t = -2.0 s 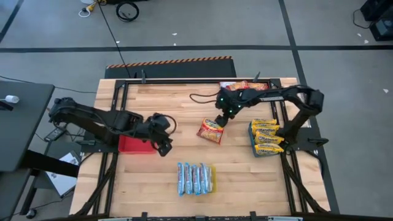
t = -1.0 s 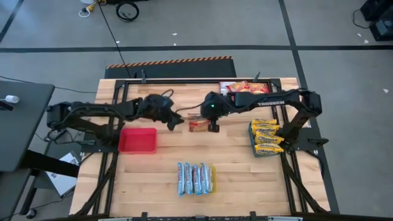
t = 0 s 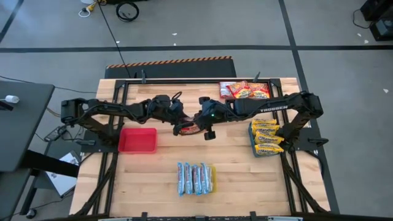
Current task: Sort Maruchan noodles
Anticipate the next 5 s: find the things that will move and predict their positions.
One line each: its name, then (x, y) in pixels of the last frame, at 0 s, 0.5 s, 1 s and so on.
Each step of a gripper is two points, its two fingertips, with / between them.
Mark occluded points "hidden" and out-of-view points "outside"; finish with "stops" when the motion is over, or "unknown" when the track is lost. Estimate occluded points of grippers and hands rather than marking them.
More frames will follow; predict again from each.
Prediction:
red Maruchan noodle packet: (190, 126) (172, 120) (151, 126) (140, 129) (140, 130) (156, 128) (161, 130) (170, 131) (177, 134) stops
red plastic tray: (138, 141) (138, 141) (138, 140) (138, 140) (142, 138) (150, 135) (154, 135) (159, 138) (164, 136) stops
robot's left gripper: (194, 121)/(194, 125) (173, 118)/(176, 122) (141, 131)/(145, 134) (128, 133)/(132, 134) (138, 128)/(143, 128) (156, 130)/(161, 130) (161, 133)/(169, 133) (169, 135)/(176, 136) (175, 136)/(182, 139) (173, 131)/(180, 135) (168, 120)/(175, 125)
robot's right gripper: (194, 122)/(194, 120) (207, 110)/(208, 103) (213, 111)/(214, 105) (212, 117)/(214, 112) (210, 120)/(212, 115) (210, 124)/(212, 120) (211, 126)/(213, 121) (217, 129)/(218, 123) (215, 138)/(215, 131) (225, 108)/(229, 102) (242, 106)/(243, 95)

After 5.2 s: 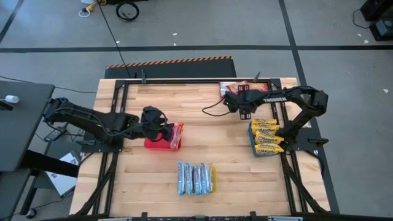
red Maruchan noodle packet: (240, 90) (240, 90) (218, 89) (197, 89) (187, 93) (187, 96) (171, 110) (157, 126) (162, 131) (170, 133) (173, 134)
red Maruchan noodle packet: (230, 90) (230, 90) (225, 92) (222, 93) stops
robot's left gripper: (168, 119)/(175, 124) (167, 118)/(174, 122) (169, 114)/(176, 119) (178, 110)/(186, 116) (182, 98)/(193, 107) (181, 96)/(190, 103) (174, 105)/(178, 109) (153, 128)/(159, 129) (158, 130)/(163, 132) (167, 133)/(172, 134) (171, 137)/(176, 138)
robot's right gripper: (244, 105)/(243, 95) (239, 97)/(239, 92) (229, 95)/(229, 95) (197, 90)/(197, 90) (190, 95)/(190, 95) (188, 101)/(188, 101) (190, 99)/(192, 97) (199, 100)/(202, 98) (209, 138)/(210, 133) (196, 144)/(197, 139) (187, 138)/(188, 134)

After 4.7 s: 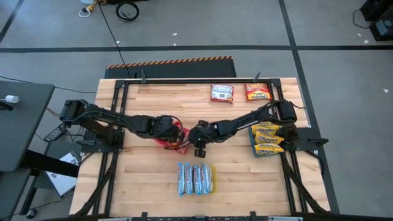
red Maruchan noodle packet: (222, 93) (222, 93) (222, 93) (222, 93) (222, 93) (222, 93) (221, 95) (215, 106) (209, 116) (199, 130) (196, 129)
robot's left gripper: (173, 135)/(178, 136) (171, 136)/(175, 136) (170, 135)/(179, 135) (167, 131)/(177, 131) (158, 118)/(166, 121) (149, 118)/(159, 122) (160, 114)/(167, 124) (187, 117)/(191, 129) (191, 120)/(190, 134) (196, 129)/(190, 144) (196, 131)/(189, 145)
robot's right gripper: (193, 143)/(193, 139) (185, 138)/(186, 134) (184, 138)/(186, 134) (200, 120)/(202, 116) (215, 105)/(218, 95) (222, 100)/(224, 94) (216, 104)/(216, 104) (213, 123)/(213, 123) (217, 118)/(217, 117) (208, 131)/(208, 131) (209, 126)/(208, 126)

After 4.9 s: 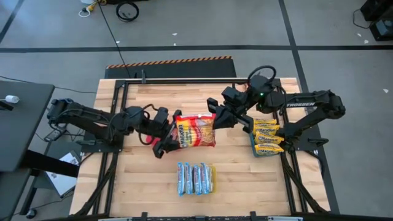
red Maruchan noodle packet: (195, 131) (196, 123) (193, 123) (179, 125) (147, 131) (159, 133) (162, 136) (164, 137) stops
robot's left gripper: (196, 131)/(189, 145) (196, 128)/(190, 143) (194, 124)/(188, 135) (181, 118)/(181, 123) (148, 132)/(152, 133) (156, 130)/(160, 130) (161, 137)/(165, 138) (164, 138)/(171, 139) stops
robot's right gripper: (208, 127)/(208, 127) (211, 124)/(210, 123) (205, 125)/(205, 124) (221, 101)/(218, 97) (212, 102)/(210, 99) (199, 118)/(200, 115) (195, 136)/(195, 132) (183, 143)/(183, 139) stops

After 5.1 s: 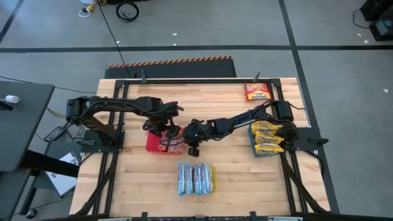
red Maruchan noodle packet: (258, 91) (258, 91) (258, 91) (258, 91) (258, 91) (241, 87) (217, 85) (196, 86) (191, 90) (173, 97) (155, 117)
robot's left gripper: (162, 137)/(172, 139) (163, 131)/(171, 133) (163, 116)/(169, 121) (162, 117)/(169, 123) (162, 117)/(169, 123) (164, 110)/(171, 116) (181, 99)/(189, 109) (185, 89)/(195, 100) (186, 88)/(194, 98) (174, 92)/(178, 97) (146, 122)/(150, 124)
robot's right gripper: (184, 142)/(185, 139) (199, 122)/(199, 118) (245, 97)/(248, 92) (255, 101)/(257, 93) (256, 99)/(258, 95) (247, 93)/(247, 93) (211, 84)/(212, 84) (196, 89)/(197, 89) (193, 94)/(193, 94) (194, 90)/(196, 88) (198, 93)/(200, 90)

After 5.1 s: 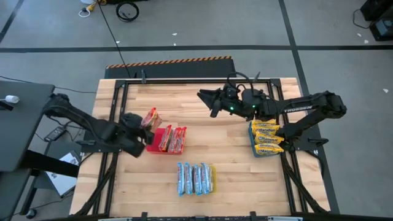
red Maruchan noodle packet: (151, 122) (155, 129) (154, 132) (153, 132) (153, 132) (156, 134) (159, 139) stops
robot's left gripper: (147, 124)/(151, 126) (152, 132)/(157, 134) (147, 136)/(152, 138) (148, 136)/(152, 138) (148, 135)/(153, 137) (153, 140)/(157, 141) (156, 141)/(161, 142) (155, 149)/(160, 149) (158, 145)/(164, 144) (155, 139)/(165, 139) (147, 137)/(158, 139)
robot's right gripper: (197, 94)/(200, 91) (196, 98)/(198, 95) (195, 103)/(197, 99) (194, 105)/(196, 101) (175, 142)/(176, 134) (191, 149)/(192, 141) (187, 146)/(187, 139) (188, 149)/(187, 141) (182, 149)/(181, 141) (183, 148)/(182, 141) (186, 145)/(186, 137)

